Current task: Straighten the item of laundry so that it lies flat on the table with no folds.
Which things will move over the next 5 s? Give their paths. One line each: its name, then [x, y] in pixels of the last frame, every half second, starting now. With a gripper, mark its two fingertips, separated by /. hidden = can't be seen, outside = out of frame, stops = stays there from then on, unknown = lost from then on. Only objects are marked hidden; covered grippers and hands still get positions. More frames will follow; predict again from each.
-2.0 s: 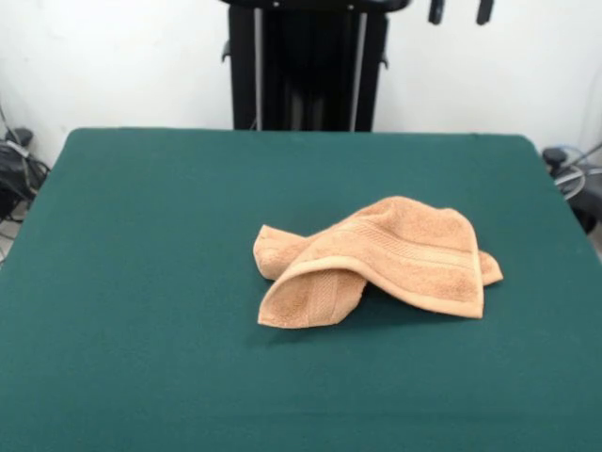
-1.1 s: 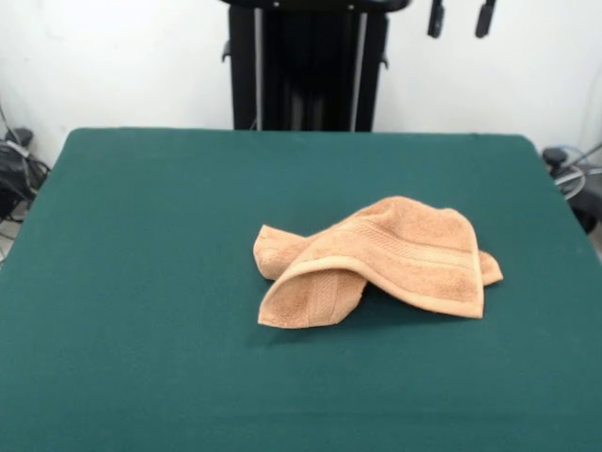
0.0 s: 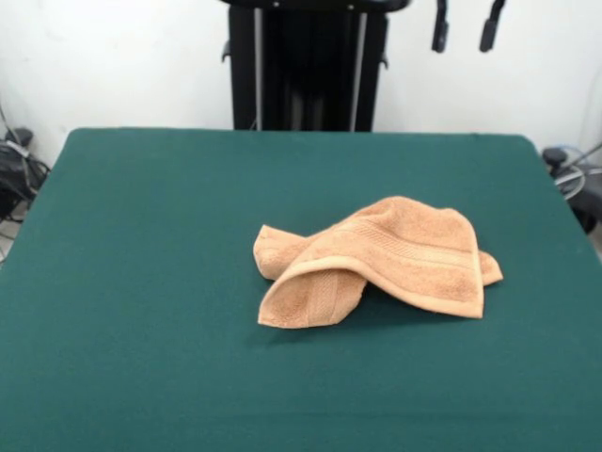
gripper: [481, 49]/[447, 51] [484, 49]/[449, 50] [506, 48]/[471, 50] [525, 82]/[487, 84] [527, 126]/[487, 129] [519, 132]/[478, 134] [400, 98]/[354, 96] [266, 63]/[221, 58] [223, 66]/[179, 60] [263, 89]/[219, 87] [293, 107]/[250, 108]

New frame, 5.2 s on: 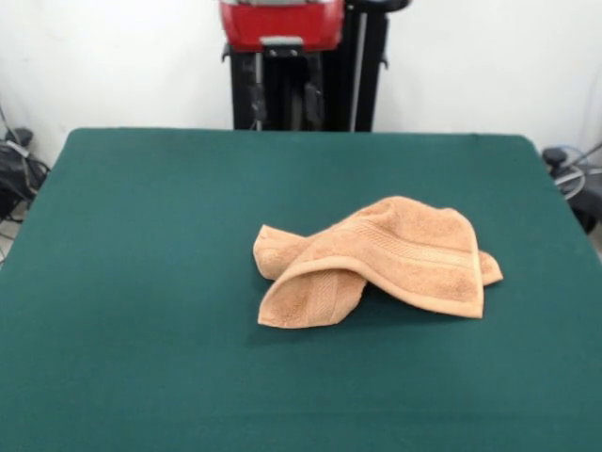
gripper: [310, 117]/[268, 118] [381, 160]/[342, 164] [397, 181]/[360, 185] [388, 166]/[349, 170] [390, 57]/[346, 59] outside outside [395, 56]/[350, 58] [321, 111]/[279, 112] [226, 110]/[185, 108] [172, 101]/[130, 99]

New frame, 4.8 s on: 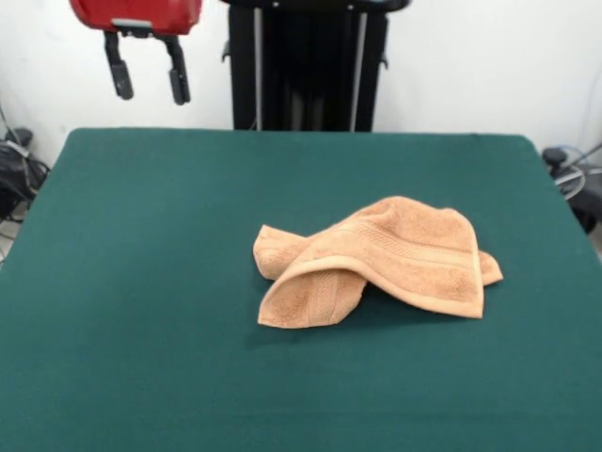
gripper: [179, 101]/[137, 99] [183, 105]/[141, 103] [275, 126]/[233, 127] [430, 140]/[392, 145] [405, 134]/[366, 138] [344, 127]/[297, 123] [353, 101]/[299, 90] [300, 106]/[248, 96] [304, 88]/[266, 84] [325, 69]/[289, 67] [325, 114]/[285, 112]

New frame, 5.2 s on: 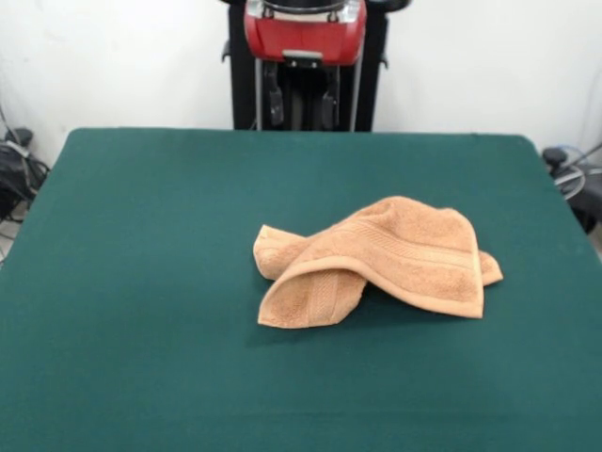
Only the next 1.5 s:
gripper: [325, 124]/[285, 122] [339, 137]/[300, 135] [348, 129]/[308, 127] [345, 96]/[301, 94]

